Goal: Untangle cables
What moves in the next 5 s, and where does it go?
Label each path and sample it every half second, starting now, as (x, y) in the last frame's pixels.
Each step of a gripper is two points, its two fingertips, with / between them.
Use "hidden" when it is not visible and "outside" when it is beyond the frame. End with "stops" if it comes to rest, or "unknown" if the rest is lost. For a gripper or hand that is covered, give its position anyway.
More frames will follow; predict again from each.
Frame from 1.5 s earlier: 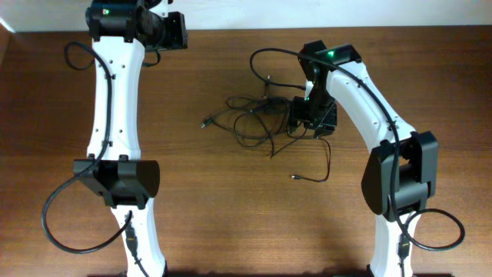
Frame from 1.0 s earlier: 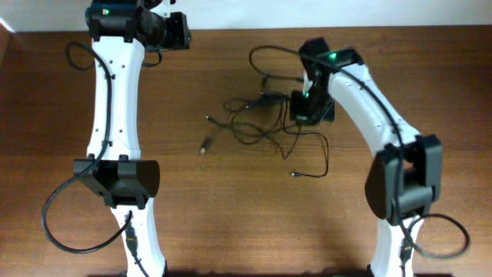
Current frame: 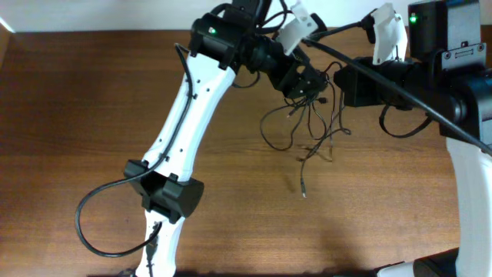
tangled black cables: (311, 119) (292, 102) (273, 84) (285, 79) (295, 83) (301, 92) (311, 98) (318, 93) (311, 83) (304, 76) (294, 85)
robot's left gripper: (308, 62)/(325, 85) (297, 68)/(297, 68) (221, 40)/(221, 40) (272, 34)/(272, 34) (284, 38)/(284, 38) (279, 38)/(280, 36) (270, 37)/(273, 36) (294, 48)/(296, 53) (313, 63)/(316, 65) (253, 34)/(253, 34) (239, 34)/(239, 34)
robot's right gripper: (335, 78)/(336, 78) (354, 75)/(354, 75) outside (336, 76)/(351, 75) (286, 64)/(305, 57) (287, 64)/(287, 63) (327, 53)/(327, 53) (331, 51)/(331, 51) (321, 41)/(322, 41) (407, 71)/(408, 71) (406, 75)/(422, 80)

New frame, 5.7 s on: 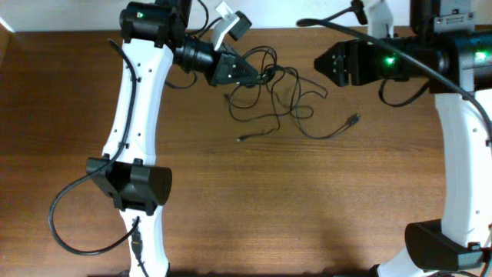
tangled black cables: (281, 97) (294, 89) (298, 82) (290, 86) (294, 82) (293, 74) (268, 81) (276, 95) (273, 93) (263, 84) (241, 100)
robot's left gripper: (258, 74)/(258, 74) (288, 57)/(288, 57) (289, 57)/(289, 57) (284, 54)/(284, 54) (259, 26)/(261, 26) (219, 19)/(219, 19) (229, 22)/(229, 22) (270, 44)/(270, 44) (234, 42)/(234, 42) (219, 40)/(219, 40) (178, 37)/(182, 37)
robot's right gripper: (314, 65)/(337, 58) (311, 65)/(317, 61) (302, 44)/(317, 47) (299, 62)/(304, 63) (341, 64)/(341, 64) (480, 96)/(480, 96) (439, 88)/(472, 100) (324, 66)/(351, 60) (278, 86)/(294, 68) (284, 67)/(284, 66) (439, 51)/(439, 51)

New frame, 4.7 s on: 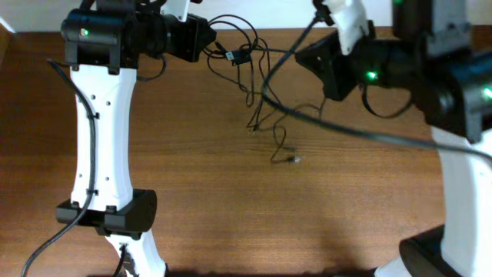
tangled black cables: (260, 81) (228, 112) (209, 131) (210, 131) (210, 131) (234, 101) (265, 92) (287, 97) (296, 98) (298, 98) (266, 95)
robot's left gripper: (212, 35)/(213, 35) (185, 33)/(187, 34) (151, 74)/(167, 70) (165, 92)/(175, 92) (147, 75)/(169, 76) (182, 69)/(182, 69) (266, 33)/(266, 33) (289, 46)/(289, 46) (291, 49)/(291, 49) (266, 46)/(266, 46) (190, 28)/(191, 28)
robot's right gripper: (301, 55)/(301, 55) (411, 51)/(413, 51) (361, 57)/(382, 59) (360, 64)/(381, 65) (359, 65)/(381, 66) (357, 68)/(380, 68) (301, 52)/(322, 47) (305, 70)/(324, 51) (313, 59)/(330, 36) (326, 47)/(326, 47) (416, 48)/(416, 48)

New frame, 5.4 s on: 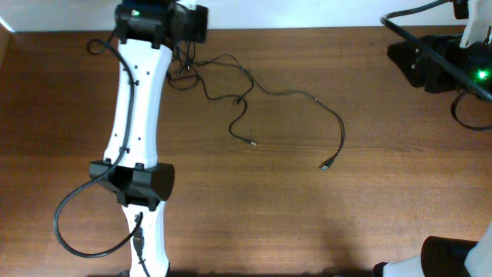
tangled black cables: (237, 92) (237, 92) (241, 88) (254, 83) (292, 96) (293, 99) (292, 87) (289, 99) (291, 101) (289, 105) (288, 96)
robot's left gripper: (189, 23)/(197, 24) (170, 44)/(192, 45) (182, 54)/(182, 54) (217, 33)/(217, 33) (275, 44)/(276, 45) (276, 48)/(276, 49) (250, 45)/(259, 49) (272, 38)/(283, 51) (286, 33)/(292, 44) (304, 31)/(306, 39) (251, 23)/(251, 23)
robot's right gripper: (389, 50)/(408, 48) (382, 61)/(403, 60) (383, 65)/(405, 64) (376, 66)/(397, 64) (317, 62)/(337, 54) (281, 51)/(299, 41) (303, 24)/(303, 24) (307, 27)/(307, 27) (304, 35)/(304, 35) (295, 41)/(295, 41) (336, 70)/(336, 70)

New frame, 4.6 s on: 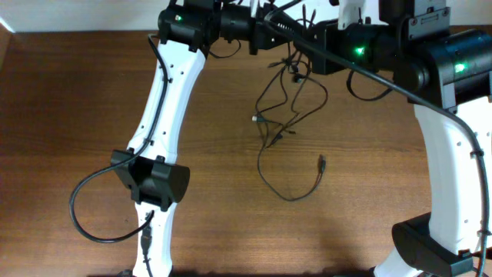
tangled black cables: (289, 106) (288, 92) (255, 82) (229, 77) (232, 85) (238, 91) (238, 91) (267, 80) (216, 115) (185, 121) (169, 118)
robot's left gripper: (304, 31)/(304, 31) (239, 18)/(239, 18) outside outside outside outside outside (171, 13)/(171, 13) (118, 39)/(124, 38) (113, 39)/(113, 39) (126, 93)/(142, 88)
robot's right gripper: (296, 43)/(296, 43) (356, 77)/(357, 77) (397, 88)/(397, 89) (362, 83)/(398, 85) (301, 65)/(323, 60) (252, 73)/(265, 68) (247, 74)/(254, 71) (290, 52)/(290, 52) (347, 42)/(347, 42) (387, 47)/(387, 47) (375, 54)/(395, 55)

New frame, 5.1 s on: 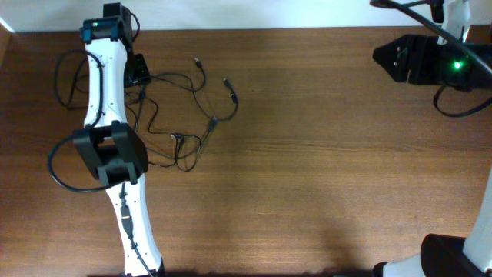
tangled black cables: (169, 118) (170, 118) (238, 116) (243, 118) (248, 119) (248, 119) (248, 118) (247, 117) (246, 111) (248, 105) (285, 92)
robot's left gripper: (123, 91)/(143, 85) (142, 100)/(157, 98) (249, 104)/(259, 105) (243, 77)/(253, 79) (197, 68)/(205, 68) (230, 92)/(243, 93) (247, 92)/(247, 92) (231, 52)/(231, 52) (235, 32)/(235, 32) (203, 16)/(203, 16) (181, 23)/(181, 23)
robot's right gripper: (374, 54)/(396, 55) (372, 56)/(396, 57) (369, 59)/(393, 60) (361, 63)/(384, 64) (288, 80)/(312, 84) (287, 80)/(311, 85) (287, 80)/(311, 85) (286, 79)/(310, 84) (269, 72)/(287, 75) (277, 59)/(277, 59) (375, 16)/(375, 16)

